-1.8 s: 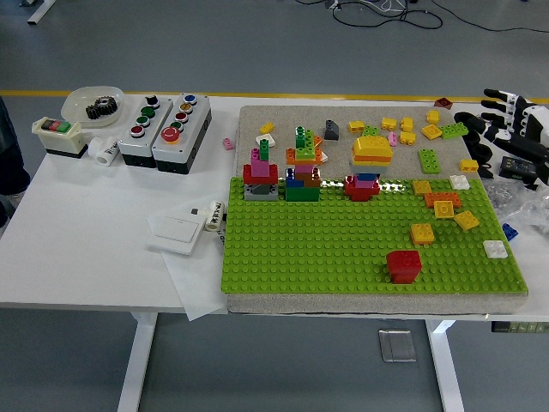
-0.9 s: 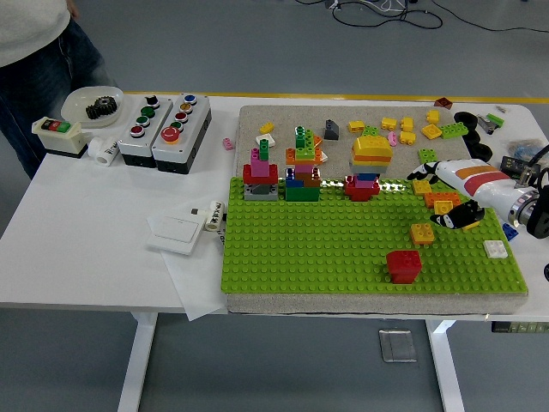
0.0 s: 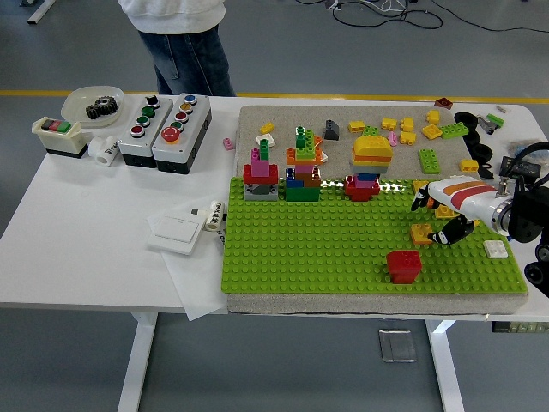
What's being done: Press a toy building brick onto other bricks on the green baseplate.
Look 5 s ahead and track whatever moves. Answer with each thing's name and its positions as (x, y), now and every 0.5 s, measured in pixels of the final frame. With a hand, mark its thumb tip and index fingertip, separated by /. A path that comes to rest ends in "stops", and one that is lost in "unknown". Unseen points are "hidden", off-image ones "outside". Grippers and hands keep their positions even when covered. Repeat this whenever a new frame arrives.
yellow square brick: (422, 233) (422, 233) (422, 233) (422, 233) (422, 233) (420, 233) (420, 232) (421, 225) (423, 218) (424, 220) (421, 239)
five-fingered robot hand: (428, 236)/(413, 209) (430, 240)/(416, 213) (428, 245)/(416, 217) (427, 246)/(416, 219) (428, 247)/(420, 223) (425, 245)/(419, 223) (425, 242)/(419, 221) (426, 234)/(421, 214) (427, 228)/(423, 207) (428, 231)/(424, 209) (426, 251)/(421, 228)

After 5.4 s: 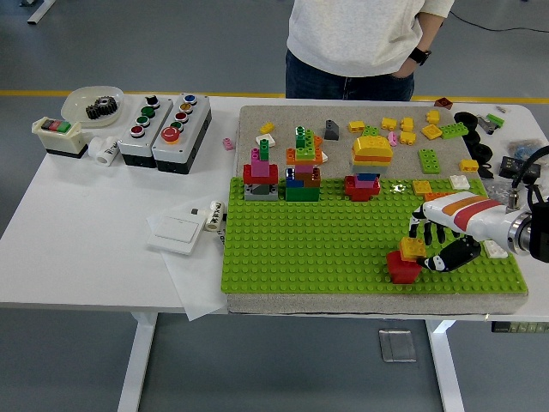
five-fingered robot hand: (417, 261)/(412, 238) (412, 264)/(407, 241) (414, 266)/(411, 243) (415, 264)/(415, 241) (417, 265)/(418, 243) (418, 266)/(422, 247) (420, 266)/(424, 249) (423, 267)/(425, 247) (428, 263)/(426, 225) (416, 232)/(412, 185) (403, 253)/(399, 231)

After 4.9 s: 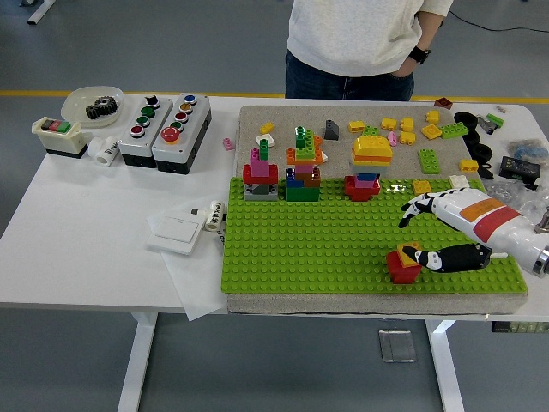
five-fingered robot hand: (403, 249)/(400, 227) (401, 268)/(397, 248) (402, 285)/(401, 266) (405, 288)/(403, 271) (407, 290)/(405, 274) (408, 291)/(407, 275) (407, 292)/(406, 276) (407, 293)/(406, 276) (409, 292)/(408, 277) (413, 284)/(414, 270) (415, 266)/(415, 252)

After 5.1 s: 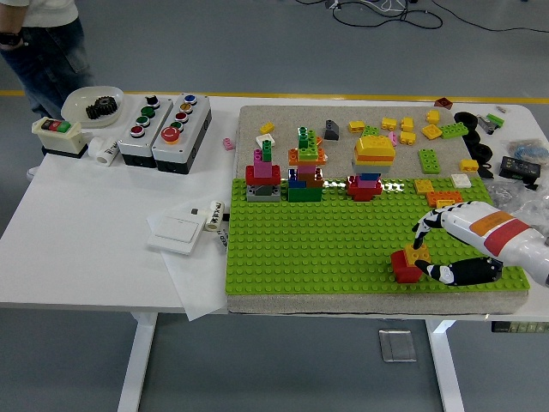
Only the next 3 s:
five-fingered robot hand: (415, 263)/(415, 248) (474, 133)/(486, 94) outside outside outside (547, 156)/(540, 112) (547, 146)/(546, 103)

